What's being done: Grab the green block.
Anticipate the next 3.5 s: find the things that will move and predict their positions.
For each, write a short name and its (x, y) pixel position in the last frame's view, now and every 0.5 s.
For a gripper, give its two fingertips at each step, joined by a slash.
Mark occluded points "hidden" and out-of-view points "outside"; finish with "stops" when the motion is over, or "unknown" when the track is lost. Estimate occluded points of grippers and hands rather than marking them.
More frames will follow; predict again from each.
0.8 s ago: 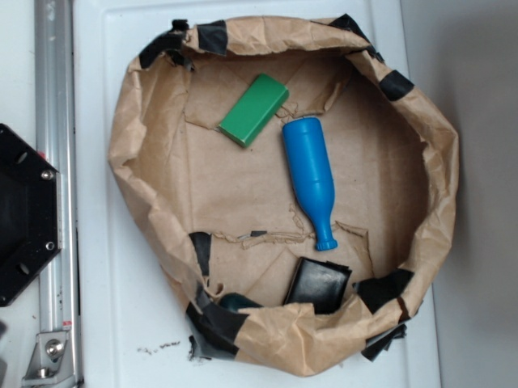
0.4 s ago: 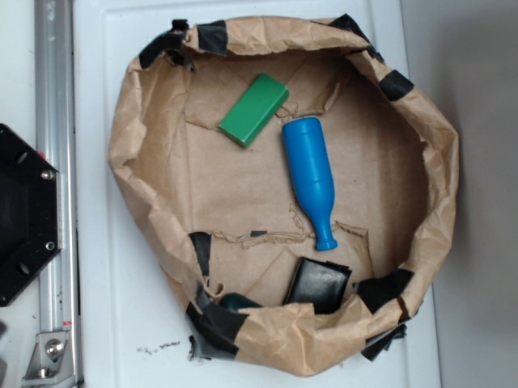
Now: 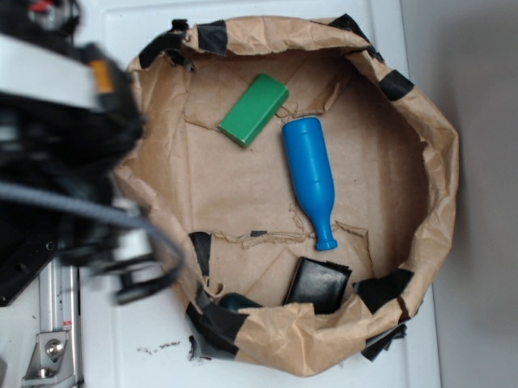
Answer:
green block: (253, 110) (253, 110) (253, 110) (253, 110) (253, 110) (253, 111) (254, 110) (274, 148)
blue plastic bottle: (310, 176) (310, 176) (312, 176) (318, 175) (325, 175) (327, 173) stops
black robot gripper: (85, 162)/(121, 245) (160, 137)/(198, 211) (210, 117)/(248, 182) (219, 103)/(258, 163) (229, 89)/(268, 144) (245, 88)/(272, 131) (249, 87)/(273, 128) (267, 123)/(291, 169)

